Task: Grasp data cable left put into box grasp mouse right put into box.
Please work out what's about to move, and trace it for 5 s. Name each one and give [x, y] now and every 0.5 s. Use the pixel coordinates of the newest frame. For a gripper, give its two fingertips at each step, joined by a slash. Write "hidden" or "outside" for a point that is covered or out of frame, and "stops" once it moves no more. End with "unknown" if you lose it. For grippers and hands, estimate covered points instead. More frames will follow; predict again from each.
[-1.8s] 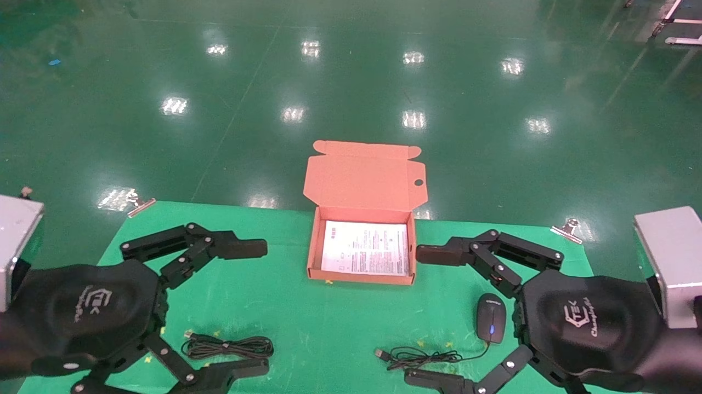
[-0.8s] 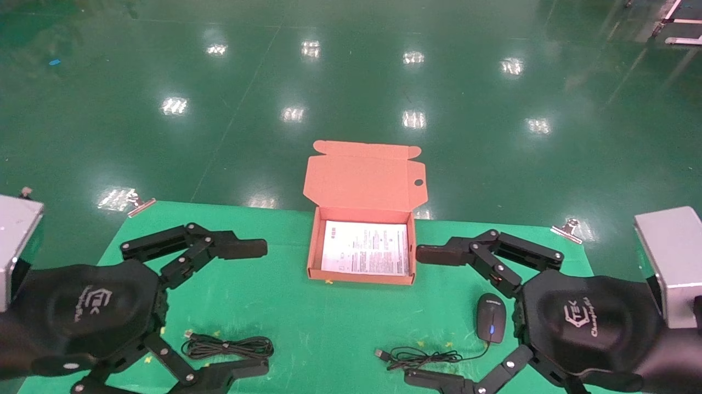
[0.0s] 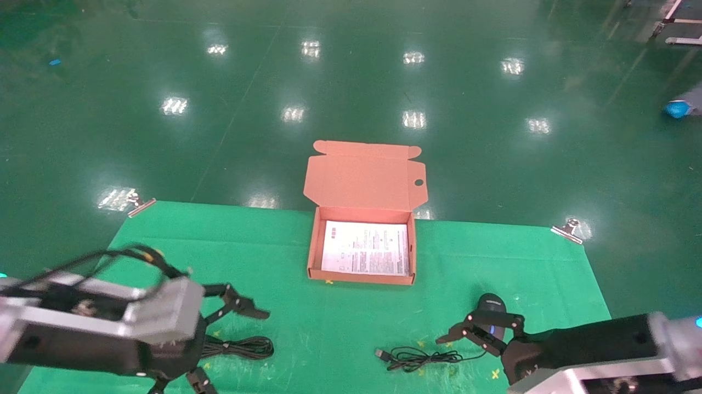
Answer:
black coiled data cable: [227, 347] [227, 347] [227, 347] [227, 347] [227, 347] [227, 347] [228, 348] [199, 297] [187, 253] [198, 219] [209, 184]
black wired mouse: [489, 320] [489, 320] [489, 320] [489, 320] [489, 320] [489, 320] [489, 320] [481, 289] [463, 257] [431, 224] [399, 191]
left gripper: [270, 315]/[222, 393] [256, 319]/[224, 385] [242, 324]/[226, 376] [233, 327]/[227, 371] [233, 330]/[228, 371] [232, 334]/[229, 368] [228, 345]/[226, 355] [200, 293]/[197, 303] [187, 248]/[184, 258] [198, 213]/[195, 224] [209, 179]/[205, 191]
right gripper: [435, 340]/[483, 393] [433, 334]/[466, 389] [430, 329]/[450, 384] [429, 326]/[439, 380] [428, 329]/[438, 379] [429, 335]/[436, 374] [432, 352]/[434, 359] [452, 264]/[453, 271] [451, 198]/[451, 204] [418, 164]/[418, 170] [386, 130]/[386, 136]

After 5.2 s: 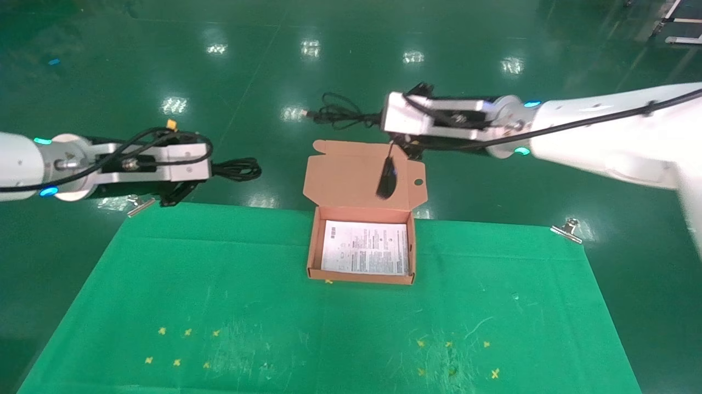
black coiled data cable: [214, 171] [170, 201] [163, 205] [164, 204] [207, 204] [300, 208] [358, 227] [367, 233] [365, 238] [364, 244] [362, 249]
black wired mouse: [386, 177] [362, 209] [338, 250] [343, 253] [351, 257] stops
left gripper: [213, 165]/[209, 177] [169, 195]/[165, 207] [161, 199]/[158, 210] [162, 198]/[159, 209] [206, 199]/[203, 210] [298, 202]/[296, 215] [350, 222]/[348, 233] [357, 227]/[355, 239] [349, 216]/[348, 242] [341, 201]/[340, 246] [332, 187]/[333, 249]
right gripper: [373, 116]/[373, 123] [341, 167]/[341, 174] [317, 197]/[317, 204] [344, 217]/[344, 224] [382, 213]/[378, 232] [453, 172]/[442, 209] [506, 160]/[491, 213] [515, 159]/[500, 216] [501, 158]/[483, 216] [482, 157]/[462, 218] [463, 157]/[441, 219]

